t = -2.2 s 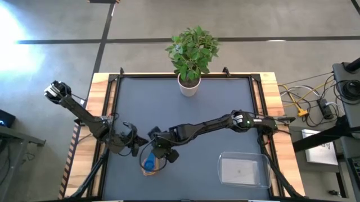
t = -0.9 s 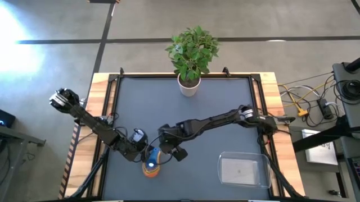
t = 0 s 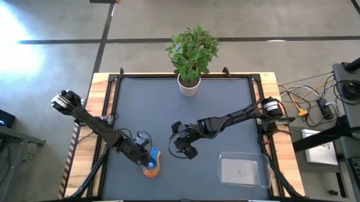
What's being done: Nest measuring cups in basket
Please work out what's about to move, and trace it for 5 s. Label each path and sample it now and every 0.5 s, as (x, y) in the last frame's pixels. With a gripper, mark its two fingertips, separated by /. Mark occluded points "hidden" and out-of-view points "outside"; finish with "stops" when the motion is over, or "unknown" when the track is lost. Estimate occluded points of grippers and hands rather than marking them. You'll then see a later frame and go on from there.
blue measuring cup: (152, 160) (163, 167) hidden hidden hidden hidden hidden hidden hidden hidden hidden
red measuring cup: (152, 161) (161, 168) hidden hidden hidden hidden hidden hidden hidden hidden hidden
teal measuring cup: (152, 162) (161, 168) (177, 173) stops
yellow measuring cup: (151, 164) (159, 169) (165, 171) (166, 171) (166, 171) (165, 171) (156, 169) (145, 168) stops
orange measuring cup: (151, 167) (156, 171) (160, 172) (160, 173) (160, 173) (159, 172) (153, 171) (145, 170) stops
robot's left gripper: (150, 156)/(150, 156) (160, 158)/(160, 158) (157, 151)/(157, 151) (159, 160)/(159, 160) (169, 172)/(169, 172) (167, 172)/(167, 172) (158, 167)/(158, 167) (151, 167)/(151, 167) (167, 166)/(167, 166) (174, 164)/(174, 164) (176, 167)/(176, 167)
robot's right gripper: (176, 151)/(170, 140) (176, 153)/(170, 141) (176, 159)/(169, 147) (180, 159)/(173, 148) (190, 147)/(186, 134) (196, 142)/(193, 128) (196, 142)/(193, 128) (194, 141)/(191, 127) (197, 150)/(192, 137) (191, 162)/(186, 151) (185, 160)/(181, 149)

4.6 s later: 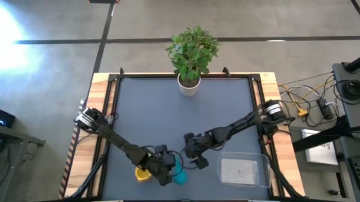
red measuring cup: hidden hidden (181, 171) (178, 171) (176, 171) (173, 172) (172, 171) (173, 171) (171, 172) stops
robot's left gripper: (175, 165)/(175, 165) (176, 166)/(176, 166) (176, 166)/(176, 166) (176, 166)/(176, 166) (174, 165)/(174, 165) (170, 162)/(170, 162) (170, 169)/(170, 170) (177, 163)/(179, 172) (176, 162)/(179, 172) (174, 163)/(177, 173) (175, 164)/(177, 170)
robot's right gripper: (189, 163)/(184, 151) (183, 160)/(179, 149) (180, 160)/(177, 148) (178, 161)/(175, 149) (177, 161)/(173, 150) (179, 161)/(175, 149) (185, 161)/(181, 149) (197, 149)/(195, 136) (206, 137)/(206, 124) stops

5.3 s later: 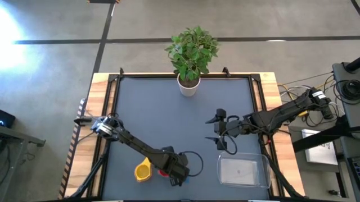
blue measuring cup: hidden hidden (181, 172) (181, 172) (181, 172) (181, 172) (182, 173) (182, 174) (182, 169) (176, 160) (174, 161)
red measuring cup: (168, 169) (159, 166) (150, 162) (146, 166) stops
robot's left gripper: (175, 164)/(177, 169) (173, 156)/(176, 161) (154, 157)/(158, 161) (146, 160)/(151, 163) (156, 154)/(162, 162) (170, 156)/(173, 162) (171, 160)/(174, 166) (175, 164)/(176, 166) (177, 160)/(177, 160) (165, 148)/(165, 148) (163, 150)/(163, 150)
robot's right gripper: (205, 137)/(205, 124) (205, 137)/(205, 124) (204, 137)/(204, 124) (204, 137)/(203, 124) (204, 138)/(204, 124) (204, 138)/(204, 124) (204, 138)/(204, 124) (204, 138)/(204, 124) (201, 143)/(198, 129) (187, 147)/(184, 134) (168, 151)/(167, 139)

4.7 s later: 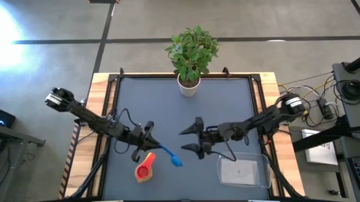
blue measuring cup: (173, 157) (175, 162) (174, 162) (174, 161) (172, 160) (166, 155) (161, 146) (157, 137) stops
robot's left gripper: (162, 147)/(162, 147) (165, 151)/(165, 151) (163, 150)/(163, 150) (164, 149)/(164, 149) (163, 143)/(163, 145) (157, 132)/(156, 135) (156, 133)/(156, 137) (150, 139)/(150, 143) (152, 143)/(152, 147) (152, 139)/(153, 143) (153, 142)/(153, 145)
robot's right gripper: (181, 147)/(180, 134) (166, 156)/(164, 143) (165, 160)/(164, 152) (165, 157)/(164, 153) (164, 156)/(163, 153) (162, 150)/(162, 150) (157, 139)/(157, 139) (158, 130)/(158, 130) stops

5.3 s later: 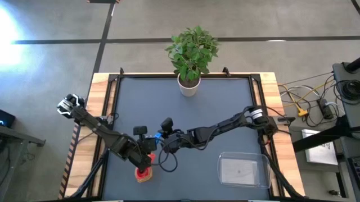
blue measuring cup: (155, 140) (143, 149) (138, 157) (139, 161) (141, 163) (143, 166) stops
robot's left gripper: (153, 145)/(153, 145) (142, 154)/(142, 154) (132, 165)/(132, 166) (140, 177)/(140, 177) (139, 175)/(139, 176) (141, 175)/(142, 183) (137, 172)/(139, 180) (138, 160)/(138, 166) (138, 155)/(138, 160) (138, 146)/(139, 151) (137, 141)/(138, 147)
robot's right gripper: (159, 133)/(159, 132) (171, 141)/(170, 134) (190, 153)/(190, 145) (194, 158)/(195, 150) (194, 161)/(194, 153) (193, 161)/(194, 153) (193, 161)/(194, 153) (193, 160)/(193, 152) (192, 163)/(191, 155) (188, 155)/(187, 147) (187, 151)/(186, 143)

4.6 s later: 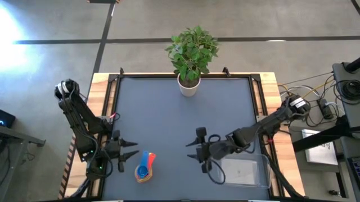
robot's left gripper: (138, 145)/(139, 151) (137, 141)/(138, 147) (139, 144)/(140, 150) (135, 138)/(137, 143) (133, 138)/(136, 142) (138, 139)/(140, 143) (140, 144)/(142, 148) (147, 152)/(148, 156) (154, 157)/(154, 161) (147, 145)/(147, 149) (150, 142)/(149, 146)
robot's right gripper: (187, 155)/(186, 147) (187, 150)/(186, 143) (187, 150)/(186, 142) (187, 148)/(186, 140) (187, 147)/(186, 139) (186, 144)/(186, 136) (186, 144)/(186, 136) (186, 143)/(185, 135) (184, 143)/(184, 135) (181, 142)/(181, 134) (171, 153)/(169, 142)

